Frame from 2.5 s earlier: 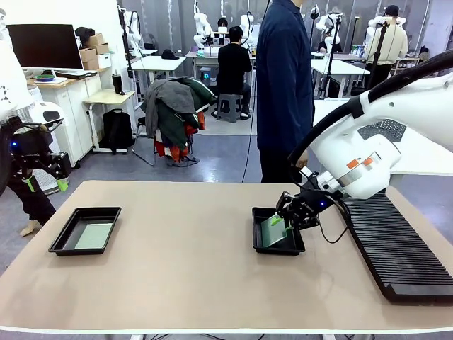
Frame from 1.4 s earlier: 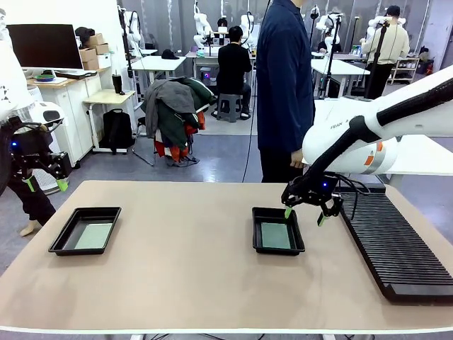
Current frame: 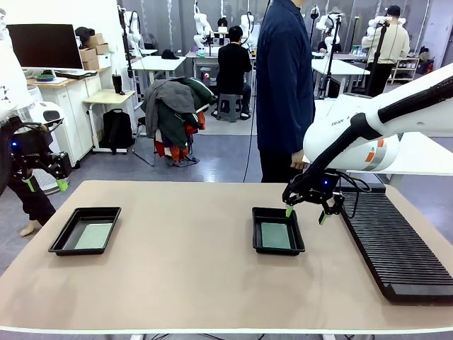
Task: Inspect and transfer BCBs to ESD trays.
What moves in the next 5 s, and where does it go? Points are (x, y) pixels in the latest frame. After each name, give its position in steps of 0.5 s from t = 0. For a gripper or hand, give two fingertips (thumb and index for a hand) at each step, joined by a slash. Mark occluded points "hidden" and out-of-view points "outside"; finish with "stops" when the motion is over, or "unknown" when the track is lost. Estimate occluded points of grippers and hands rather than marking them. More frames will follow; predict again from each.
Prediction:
human hand: (305, 166)/(300, 169) (304, 165)/(299, 168) (305, 163)/(300, 166) (305, 158)/(300, 162) (304, 153)/(299, 157) (304, 152)/(299, 155) (305, 152)/(300, 155) (305, 152)/(300, 155) (306, 152)/(301, 155) (307, 152)/(301, 156) (307, 154)/(300, 158)
robot's left gripper: (63, 190)/(38, 189) (63, 190)/(38, 189) (64, 189)/(38, 189) (98, 184)/(72, 185) (175, 204)/(148, 203) (236, 213)/(210, 212) (263, 219)/(239, 217) (268, 222)/(245, 219) (263, 227)/(241, 224) stops
robot's right gripper: (319, 223)/(288, 215) (319, 223)/(288, 215) (319, 223)/(288, 215) (329, 219)/(301, 206) (367, 221)/(341, 204) stops

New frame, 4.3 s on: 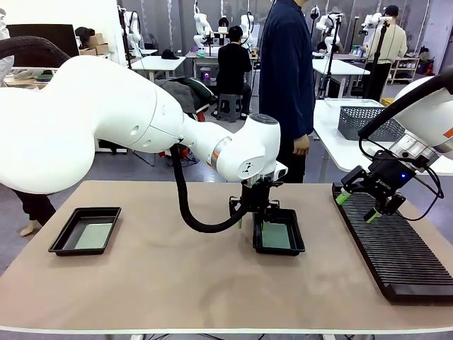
green circuit board: (275, 236) (275, 236) (275, 236) (275, 236) (275, 237) (276, 236) (276, 235) (272, 232) (266, 229) (245, 221) (218, 215)
black ESD tray: (277, 231) (277, 231) (277, 231) (277, 231) (277, 232) (277, 232) (278, 231) (273, 228) (265, 225) (244, 216) (217, 210)
human hand: (308, 152)/(303, 155) (306, 154)/(299, 158) (308, 154)/(302, 159) (306, 154)/(299, 159) (306, 154)/(299, 159) (304, 155)/(296, 161) (303, 155)/(294, 162) (305, 155)/(297, 165) (307, 154)/(301, 168) (306, 157)/(301, 166) (304, 161)/(298, 166)
robot's left gripper: (263, 227)/(241, 225) (263, 228)/(241, 225) (261, 228)/(243, 226) (256, 227)/(252, 227) (257, 227)/(255, 227) (257, 227)/(256, 227) (257, 226)/(256, 226) (255, 220)/(254, 220) (248, 221)/(247, 222) (229, 214)/(228, 214) (199, 206)/(198, 207)

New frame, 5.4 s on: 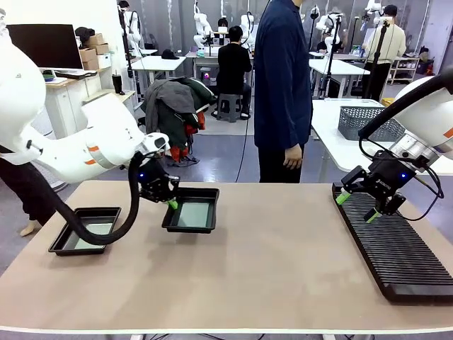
green circuit board: (193, 215) (168, 228) (156, 235) (155, 238) stops
black ESD tray: (192, 210) (166, 223) (153, 230) (152, 233) stops
human hand: (301, 164)/(296, 169) (303, 166)/(295, 172) (304, 166)/(295, 172) (306, 165)/(299, 170) (307, 165)/(299, 170) (307, 165)/(299, 170) (308, 164)/(300, 169) (309, 163)/(302, 167) (309, 157)/(302, 161) (306, 153)/(300, 157) (306, 151)/(300, 155)
robot's left gripper: (174, 207)/(173, 207) (148, 219)/(147, 219) (135, 228)/(134, 228) (134, 229)/(133, 229) (137, 231)/(136, 231) (137, 231)/(136, 231) (137, 231)/(136, 231) (142, 229)/(132, 232) (145, 222)/(122, 228) (138, 206)/(106, 207) (132, 198)/(99, 197)

